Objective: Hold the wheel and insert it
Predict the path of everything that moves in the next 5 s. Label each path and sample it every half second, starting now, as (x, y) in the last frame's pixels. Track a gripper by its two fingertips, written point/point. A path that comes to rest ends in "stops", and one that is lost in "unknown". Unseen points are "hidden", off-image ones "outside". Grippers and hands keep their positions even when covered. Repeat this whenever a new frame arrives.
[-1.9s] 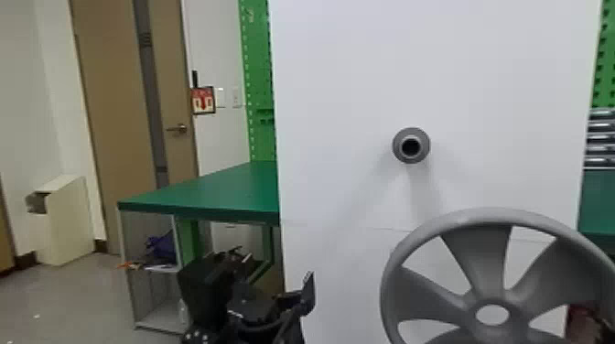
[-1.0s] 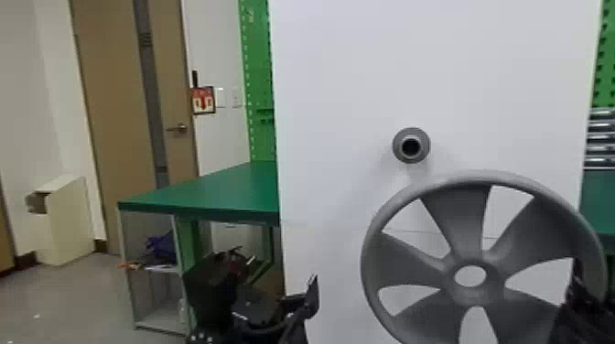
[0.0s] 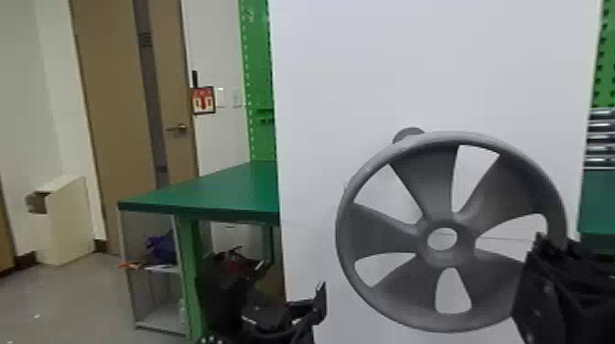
gray five-spoke wheel: (451, 232) (440, 209) (443, 195) (435, 176) (428, 163) (417, 162) (420, 155) (422, 149) (419, 140) stops
left gripper: (262, 262)/(323, 283) (268, 265)/(328, 286) (273, 267)/(333, 289) (282, 269)/(341, 292) (290, 274)/(350, 298) (295, 277)/(354, 303) (298, 280)/(358, 307) (302, 283)/(362, 311) (304, 285)/(364, 313) (305, 286)/(366, 314) (308, 286)/(369, 315)
right gripper: (538, 235)/(561, 242) (528, 211)/(551, 218) (530, 197)/(552, 203) (522, 177)/(543, 183) (512, 163)/(533, 167) (499, 159)/(520, 163) (500, 153)/(522, 157) (502, 147)/(523, 151) (499, 138)/(520, 142) stops

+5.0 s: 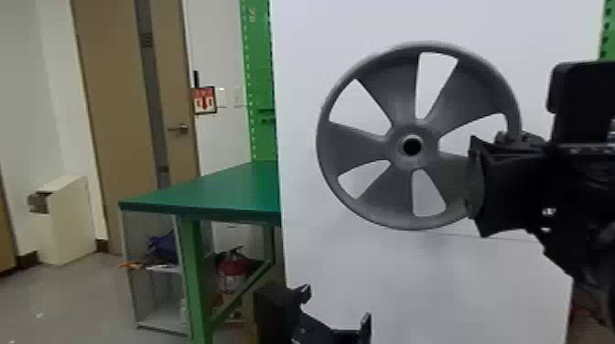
gray five-spoke wheel: (419, 136) (427, 135) (429, 136) (431, 135) (428, 141) (425, 143) (426, 139) (421, 143) stops
right gripper: (499, 136)/(520, 139) (505, 135)/(527, 137) (506, 136)/(528, 138) (508, 137)/(529, 140) (504, 140)/(525, 143) (497, 140)/(518, 143) (497, 136)/(518, 139) (490, 140)/(511, 143) (487, 140)/(509, 143) (486, 140)/(508, 143) (482, 139)/(511, 142)

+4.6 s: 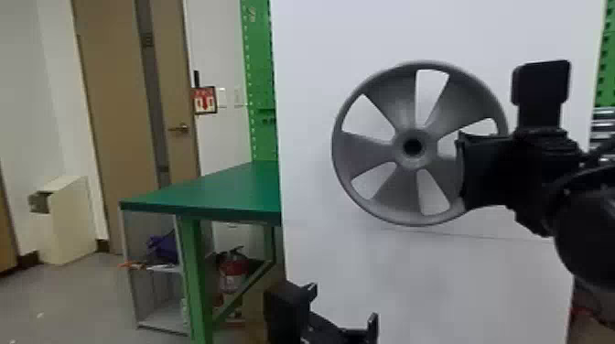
left gripper: (314, 285)/(375, 314) (314, 285)/(374, 314) (314, 285)/(374, 314) (314, 284)/(374, 314) (311, 287)/(372, 317) (293, 281)/(353, 308) (275, 276)/(334, 300) (264, 275)/(321, 295) (257, 278)/(315, 296) stops
right gripper: (486, 140)/(507, 143) (481, 138)/(512, 142) (477, 136)/(516, 141) (472, 135)/(521, 140) (473, 135)/(533, 140) (478, 173)/(540, 178) (488, 217)/(553, 221) (518, 280)/(587, 286) (537, 318)/(605, 329) outside outside

